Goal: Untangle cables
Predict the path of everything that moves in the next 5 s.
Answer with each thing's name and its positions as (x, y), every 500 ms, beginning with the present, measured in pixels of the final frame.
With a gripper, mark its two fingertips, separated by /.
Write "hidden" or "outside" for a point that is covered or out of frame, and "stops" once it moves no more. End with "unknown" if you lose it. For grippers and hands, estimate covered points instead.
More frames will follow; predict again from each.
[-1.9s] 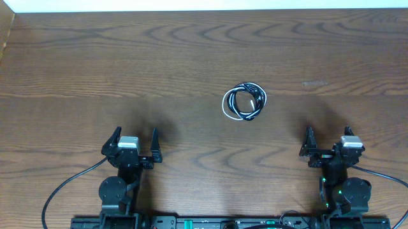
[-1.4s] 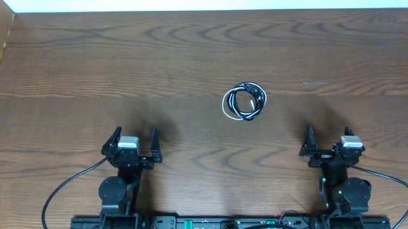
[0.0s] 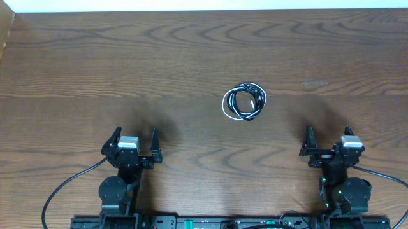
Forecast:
robot's left gripper: (121, 129)/(155, 131) (121, 129)/(155, 131) (121, 129)/(155, 131) (121, 129)/(155, 131) (121, 129)/(155, 131) (121, 129)/(155, 131) (121, 129)/(155, 131) (121, 129)/(154, 131) (116, 139)/(152, 143) (114, 132)/(153, 138) (107, 104)/(149, 113)
robot's right gripper: (308, 127)/(343, 128) (308, 127)/(343, 128) (308, 127)/(343, 128) (308, 127)/(343, 128) (308, 127)/(343, 128) (308, 127)/(343, 128) (308, 127)/(343, 128) (308, 126)/(344, 126) (302, 130)/(336, 128) (320, 140)/(362, 136) (329, 118)/(376, 112)

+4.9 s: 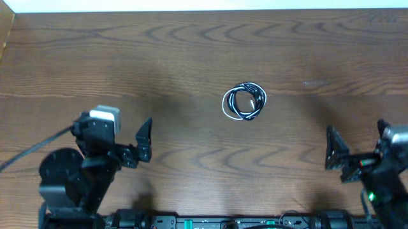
robot's left gripper: (108, 110)/(150, 118) (110, 85)/(151, 92) (120, 81)/(156, 87) (125, 84)/(154, 88) (135, 85)/(169, 92) (150, 88)/(181, 98) (196, 84)/(221, 104) (213, 86)/(241, 103) (214, 89)/(242, 101) (214, 91)/(240, 100) (212, 97)/(236, 102)
robot's right gripper: (328, 126)/(375, 121) (325, 81)/(371, 76) (317, 89)/(359, 85) (320, 92)/(356, 89) (316, 93)/(357, 89) (313, 89)/(355, 81) (317, 84)/(358, 80) (333, 91)/(373, 102) (311, 97)/(347, 102) stops

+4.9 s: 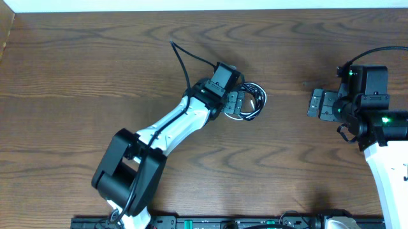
black cable: (247, 101) (247, 101) (249, 101) (249, 99) (244, 89) (243, 82) (250, 86) (249, 89) (246, 90) (238, 93) (228, 94)
white cable: (245, 102) (245, 102) (249, 101) (250, 97) (243, 87) (241, 79) (249, 83) (248, 85) (244, 87) (229, 91) (213, 92)
robot's left gripper: (212, 94)/(237, 100) (221, 102)/(241, 107) (226, 108)/(243, 113) (236, 109)/(238, 109) (231, 77)/(232, 77) (229, 76)/(230, 76) (241, 79)/(242, 79) (242, 81)/(243, 81) (243, 81)/(244, 81) (231, 82)/(232, 81) (190, 77)/(191, 77)
robot's right gripper: (312, 99)/(348, 103) (312, 100)/(348, 105) (312, 100)/(348, 105) (312, 100)/(348, 105) (309, 103)/(345, 108) (274, 105)/(299, 104) (271, 97)/(288, 95) (258, 89)/(271, 88) (253, 90)/(255, 90) (274, 108)/(274, 108) (286, 107)/(286, 107)

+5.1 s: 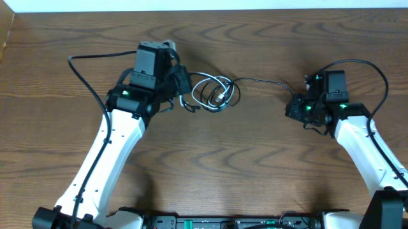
black cable: (225, 94) (221, 97) (226, 107) (226, 98) (236, 97) (235, 98) (236, 95) (242, 96) (263, 101) (254, 109) (252, 112)
white cable: (209, 91) (203, 94) (199, 94) (211, 96) (234, 94) (234, 97) (233, 100) (234, 103) (243, 109) (208, 114) (209, 120)
robot's left gripper: (184, 76)/(185, 76) (140, 78)/(141, 78) (132, 84)/(133, 83) (169, 84)/(170, 84) (204, 85)/(205, 85) (203, 84)/(204, 84) (197, 86)/(199, 86) (176, 84)/(177, 83) (168, 91)/(169, 91) (96, 100)/(97, 99) (95, 105)/(95, 105)
robot's right gripper: (290, 109)/(290, 109) (330, 117)/(330, 117) (335, 109)/(351, 120) (305, 104)/(322, 106) (258, 104)/(272, 99) (245, 104)/(261, 100) (246, 105)/(246, 105) (280, 84)/(280, 84) (338, 93)/(338, 93) (384, 114)/(384, 114) (374, 102)/(374, 102)

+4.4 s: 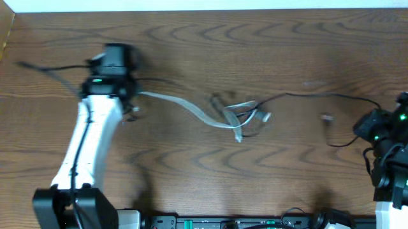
black cable: (255, 108) (252, 111) (250, 115) (245, 110) (238, 100) (231, 90) (228, 87) (228, 88) (228, 90) (225, 94) (220, 102)
white cable: (207, 113) (209, 119) (211, 124) (210, 115) (206, 98) (203, 80) (202, 75) (203, 78) (205, 80) (205, 88) (204, 97)
robot's left gripper: (113, 93)/(114, 92) (87, 108)/(87, 107) (143, 95)/(144, 94) (188, 89)/(189, 88) (192, 72)/(193, 72) (173, 34)/(174, 33) (182, 38)/(183, 37) (184, 44)/(185, 44) (185, 47)/(186, 47) (183, 54)/(184, 54) (169, 60)/(170, 60)
robot's right gripper: (376, 112)/(376, 112) (379, 110)/(379, 110) (338, 91)/(338, 91) (305, 97)/(322, 100) (286, 94)/(316, 93) (279, 79)/(306, 70) (236, 100)/(255, 83) (208, 122)/(225, 106) (197, 132)/(211, 115) (208, 122)/(208, 122) (248, 83)/(248, 83)

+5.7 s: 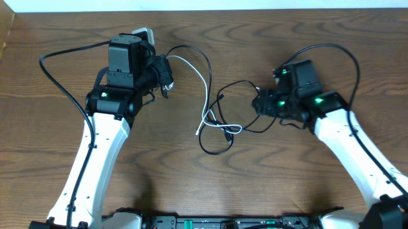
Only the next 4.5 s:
black cable: (220, 106) (220, 106) (220, 106) (232, 100) (237, 96) (236, 94) (233, 97) (236, 98) (239, 100) (242, 101)
white cable: (204, 103) (204, 103) (205, 103) (218, 93) (270, 98) (328, 111) (330, 107) (311, 97) (321, 95) (345, 94)
robot's left gripper: (165, 62)/(166, 62) (165, 64)/(166, 63) (165, 64)/(166, 64) (165, 65)/(166, 65) (156, 65)/(157, 65) (111, 70)/(112, 69) (121, 69)/(122, 69) (152, 70)/(153, 70) (168, 77)/(169, 77) (179, 81)/(181, 81)
robot's right gripper: (253, 102)/(268, 105) (228, 130)/(249, 125) (225, 124)/(236, 115) (254, 97)/(254, 97) (339, 75)/(339, 75) (384, 94)/(384, 94) (361, 84)/(361, 84) (331, 78)/(331, 78) (329, 78)/(329, 78) (368, 75)/(368, 75)

